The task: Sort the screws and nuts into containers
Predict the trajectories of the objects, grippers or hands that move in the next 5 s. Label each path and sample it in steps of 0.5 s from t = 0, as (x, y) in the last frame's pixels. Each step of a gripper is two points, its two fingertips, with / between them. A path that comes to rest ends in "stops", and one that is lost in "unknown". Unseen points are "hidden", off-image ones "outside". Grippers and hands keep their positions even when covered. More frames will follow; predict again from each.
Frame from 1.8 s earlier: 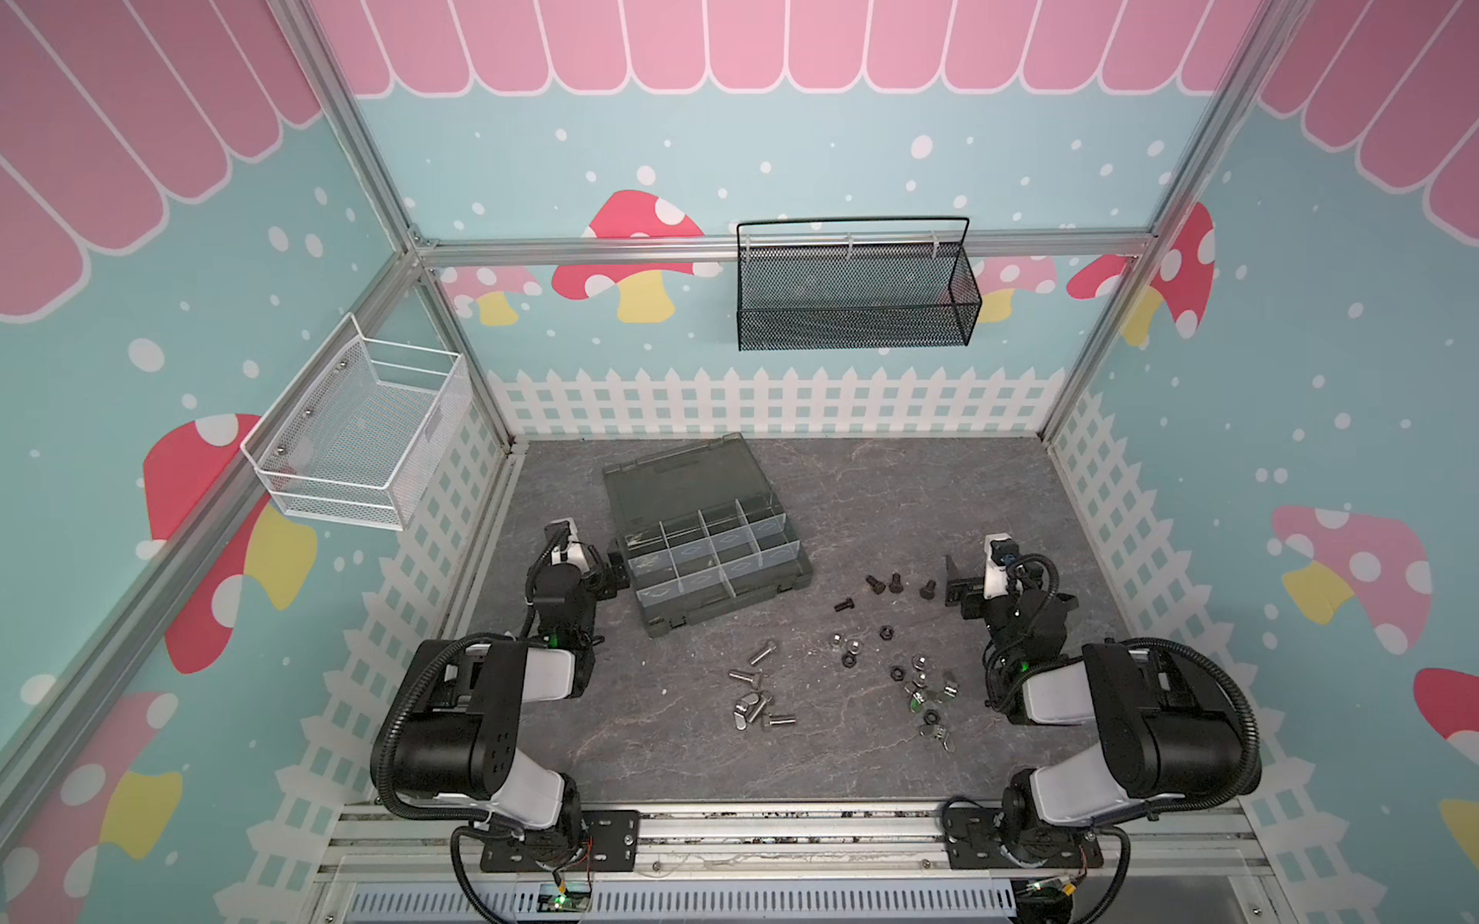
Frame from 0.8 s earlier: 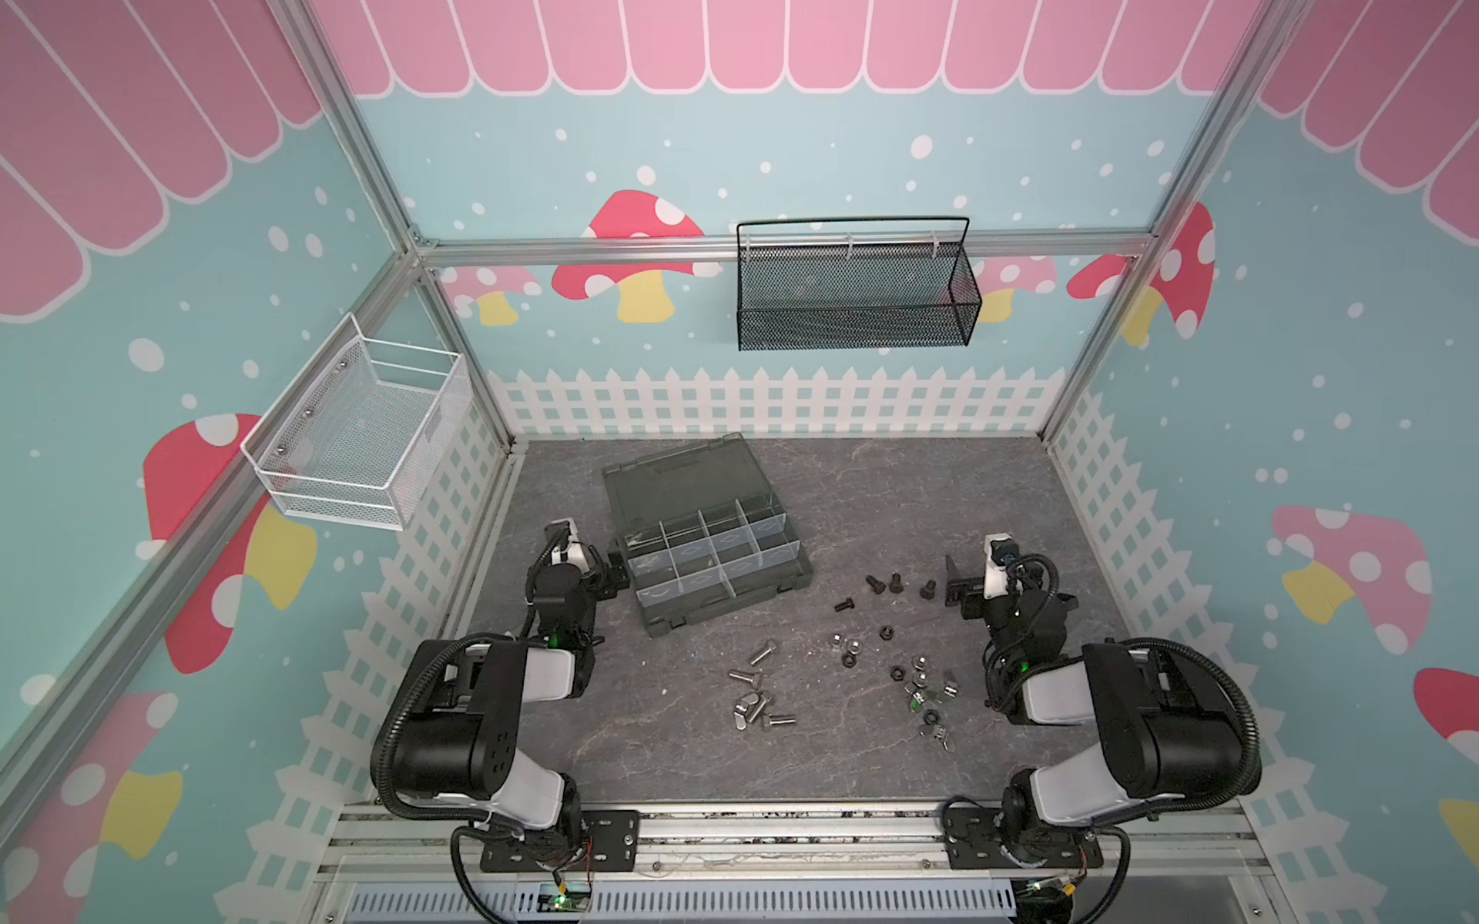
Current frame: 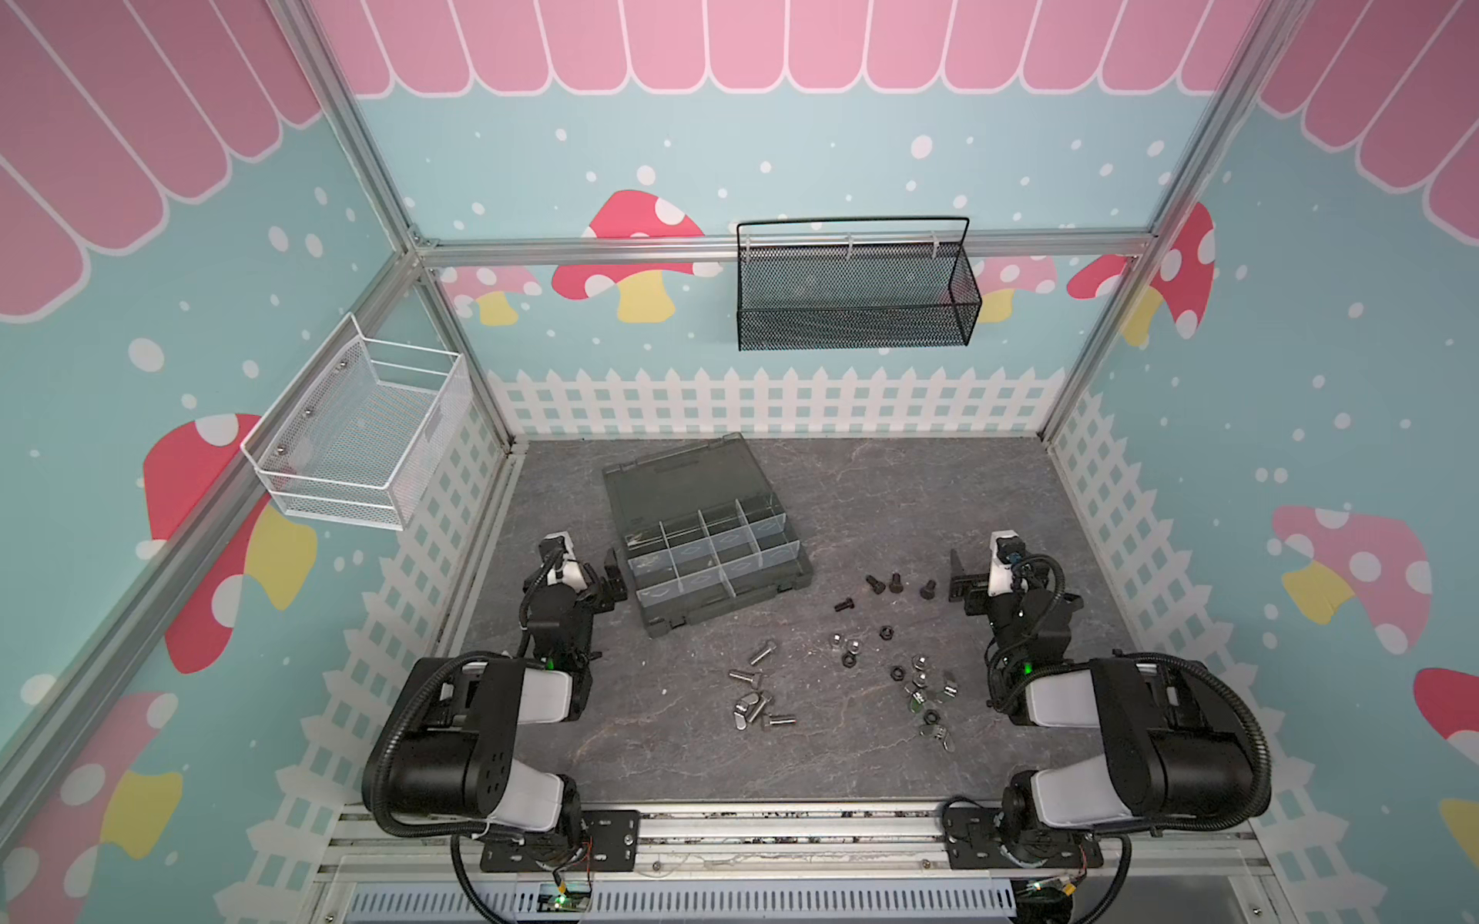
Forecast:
robot's left gripper: (555, 561)/(612, 551) (543, 541)/(605, 530) (624, 548)/(689, 552) (723, 582)/(778, 611) (752, 628)/(788, 655) (752, 650)/(771, 665) (763, 654)/(768, 658) (763, 653)/(768, 656) (761, 593)/(766, 596) (708, 559)/(713, 563) (696, 575)/(700, 579)
robot's right gripper: (955, 552)/(1013, 547) (984, 548)/(1045, 557) (988, 562)/(1047, 580) (969, 585)/(1027, 606) stops

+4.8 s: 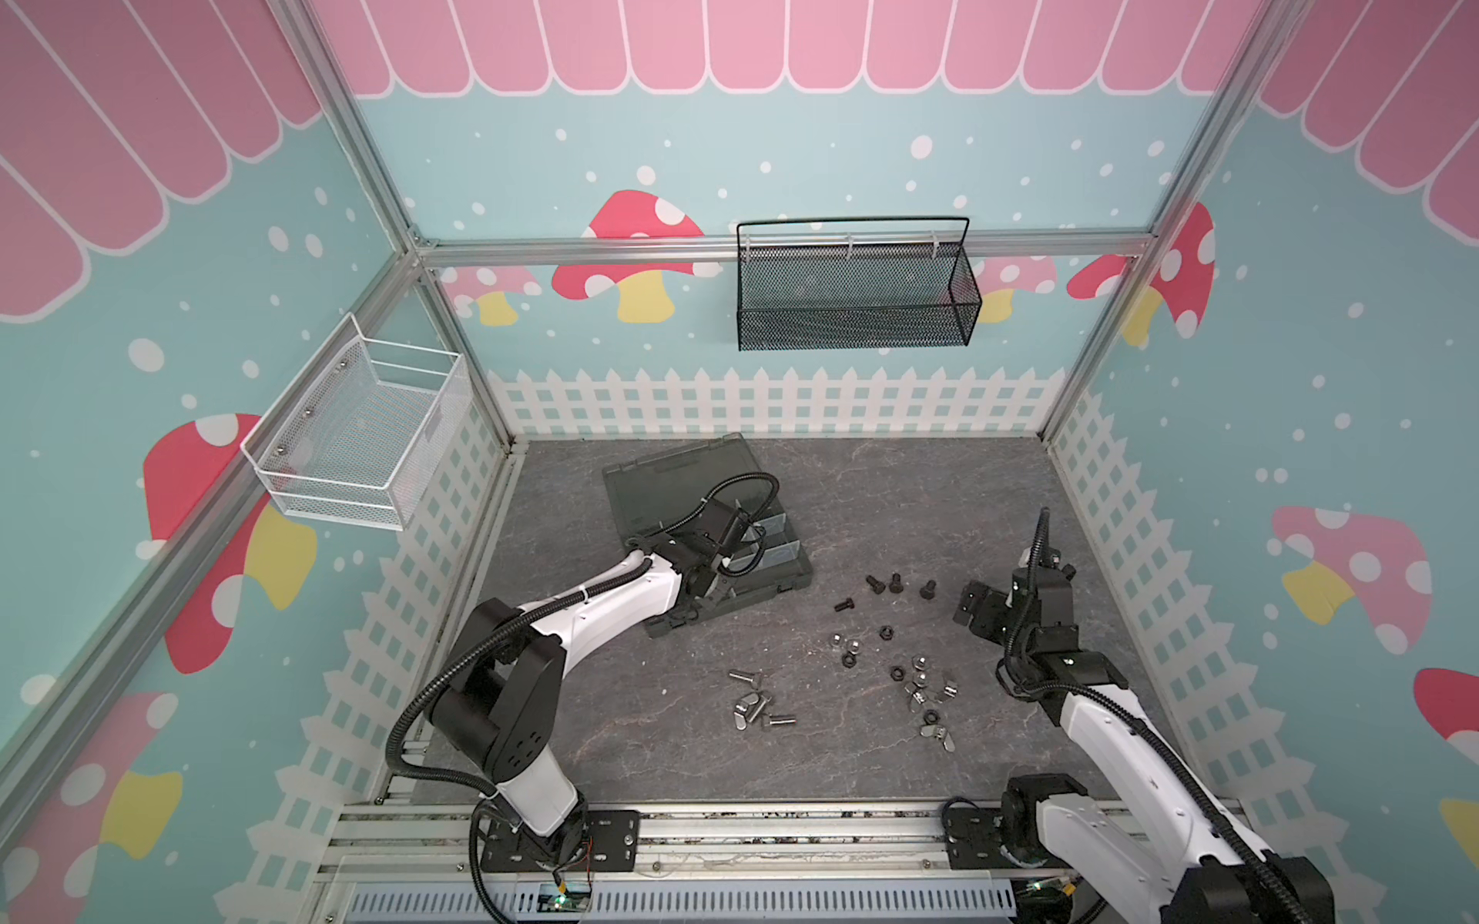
robot's left gripper: (699, 569)/(704, 573) (695, 577)/(699, 581) (694, 577)/(699, 582) (699, 589)/(703, 592) (700, 589)/(711, 600) (692, 568)/(713, 586) (697, 562)/(751, 595) (720, 649)/(770, 672) (723, 675)/(758, 690) (721, 664)/(750, 682) (730, 655)/(759, 673)
robot's right gripper: (966, 590)/(1022, 613) (965, 589)/(1021, 612) (965, 589)/(1021, 612) (965, 586)/(1021, 609) (964, 584)/(1020, 607) (960, 596)/(1017, 618) (947, 610)/(1005, 628) (925, 621)/(984, 632) stops

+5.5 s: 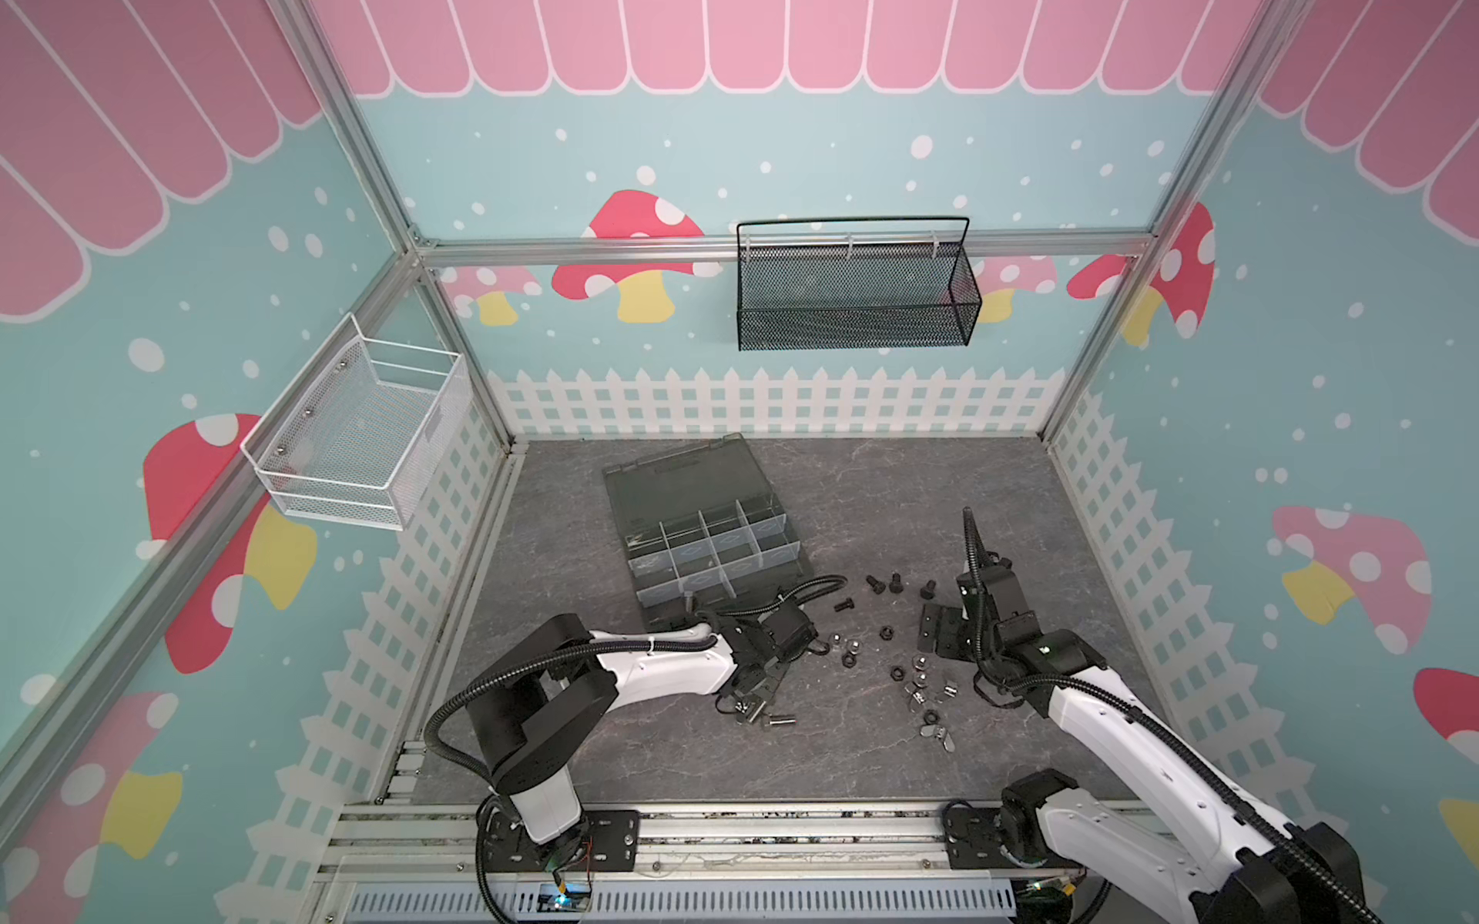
robot's left gripper: (746, 657)/(762, 667) (759, 651)/(771, 658) (768, 650)/(773, 652) (766, 650)/(772, 652) (749, 609)/(754, 611) (688, 562)/(694, 563) (676, 575)/(681, 577) (678, 597)/(683, 600) (677, 592)/(690, 604) (681, 581)/(696, 595) (698, 559)/(722, 572)

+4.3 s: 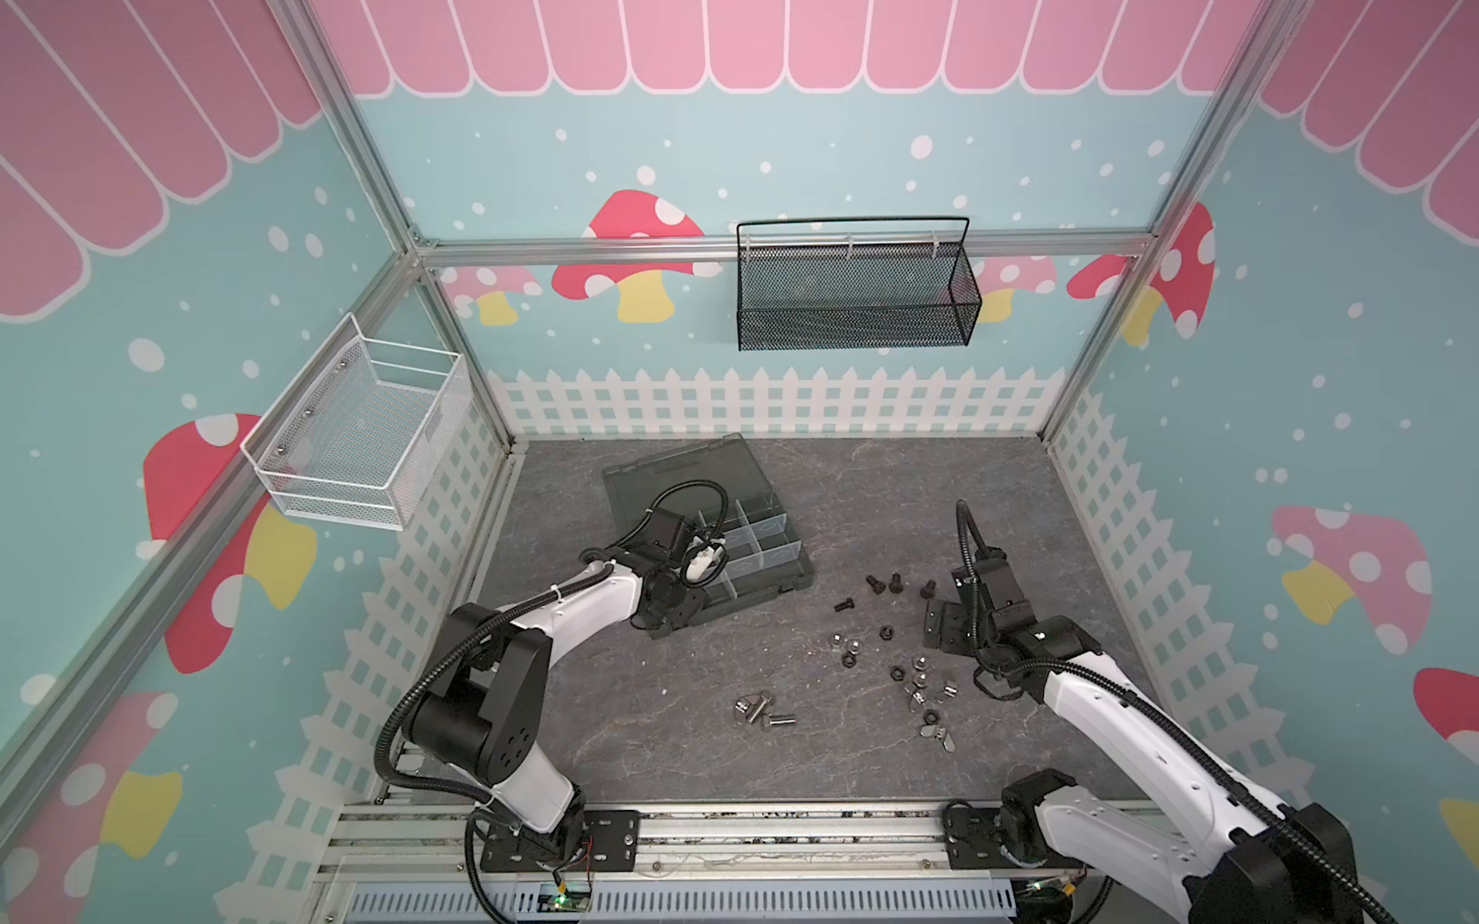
robot's left gripper: (679, 588)/(694, 602) (681, 555)/(701, 569) (707, 609)/(735, 618) (716, 681)/(757, 690) (740, 704)/(771, 715) (764, 700)/(776, 706) (751, 698)/(766, 706) (748, 687)/(766, 696) (749, 690)/(763, 697) (747, 696)/(763, 704) (747, 703)/(761, 710)

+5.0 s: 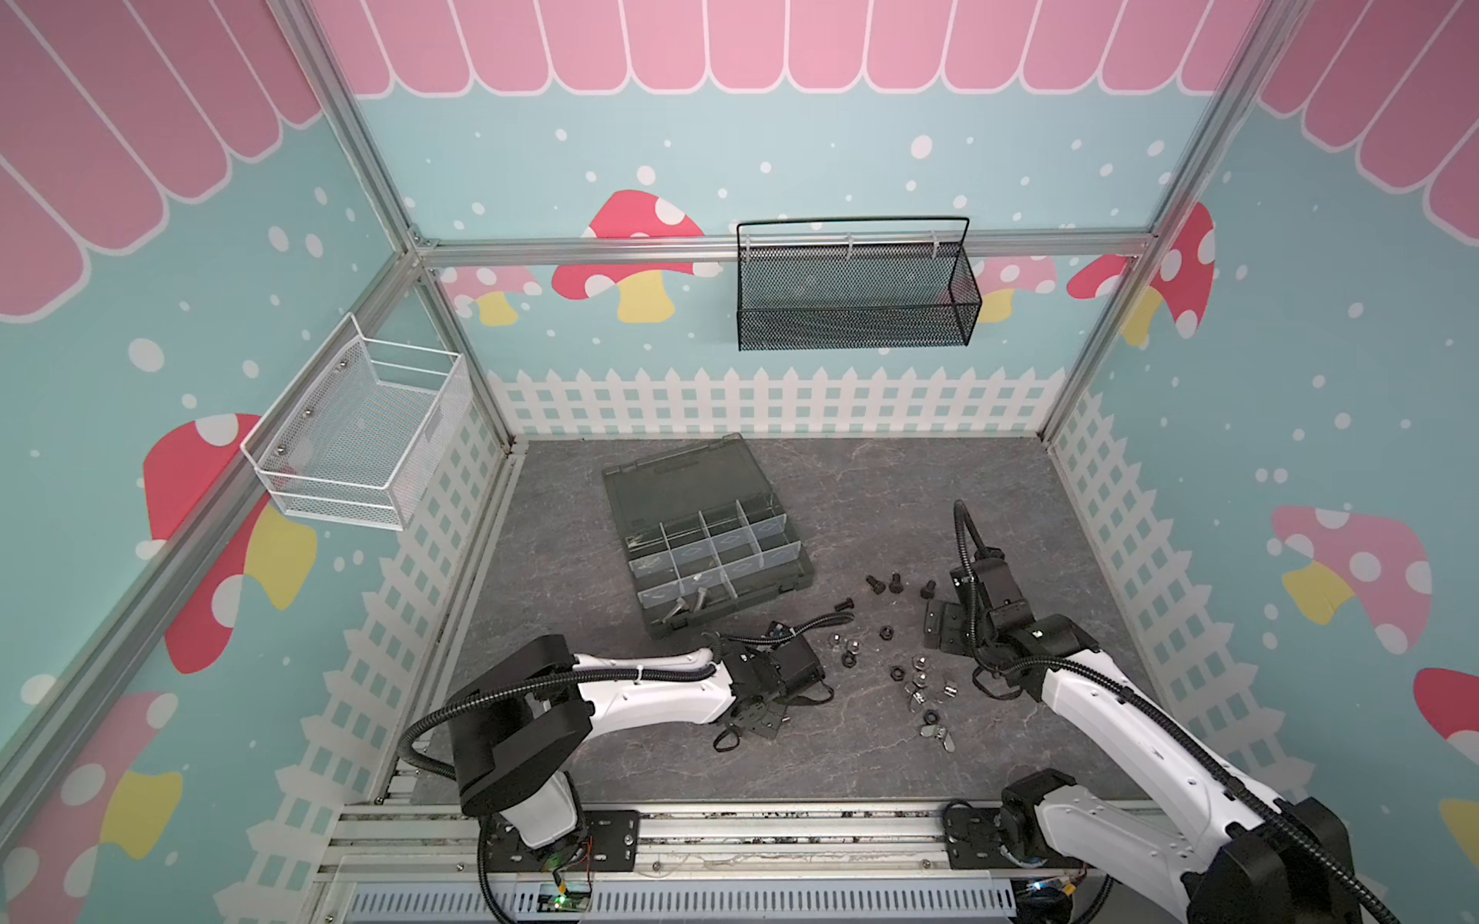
robot's left gripper: (747, 703)/(761, 710) (750, 704)/(757, 708) (753, 680)/(759, 683) (735, 591)/(741, 593) (709, 574)/(714, 576) (710, 588)/(714, 591) (706, 588)/(719, 596) (702, 578)/(721, 588) (718, 629)/(743, 644) (758, 690)/(783, 710) (782, 695)/(806, 721)

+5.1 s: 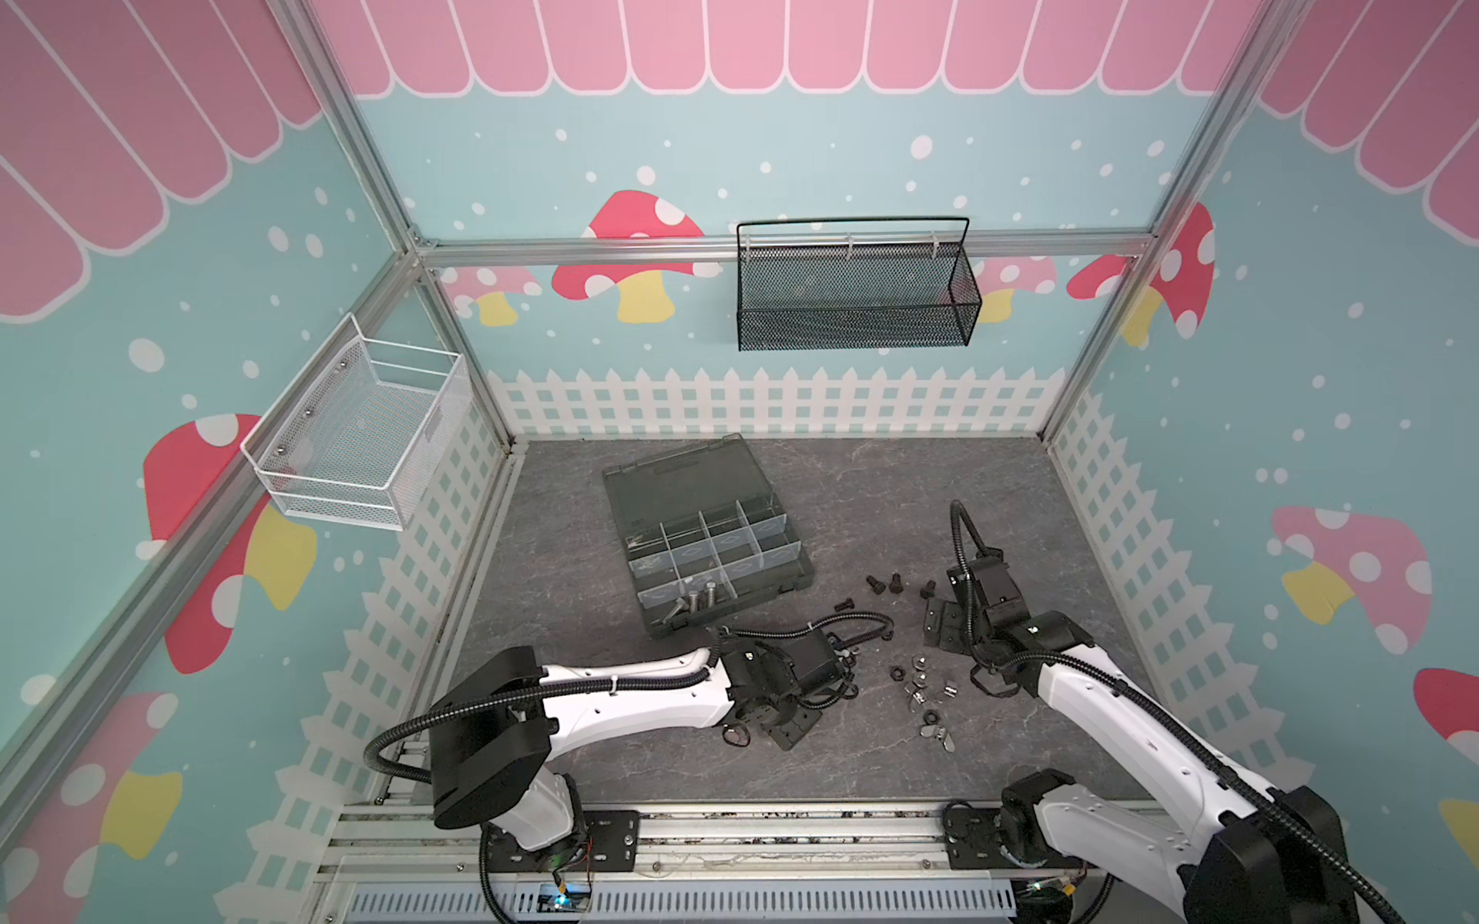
robot's left gripper: (781, 697)/(804, 724) (780, 710)/(799, 736) (769, 719)/(785, 741) (775, 726)/(777, 730) (767, 657)/(770, 660) (721, 579)/(726, 581) (691, 560)/(695, 562) (688, 571)/(692, 573) (694, 575)/(698, 577) (698, 587)/(705, 592) (697, 583)/(718, 599)

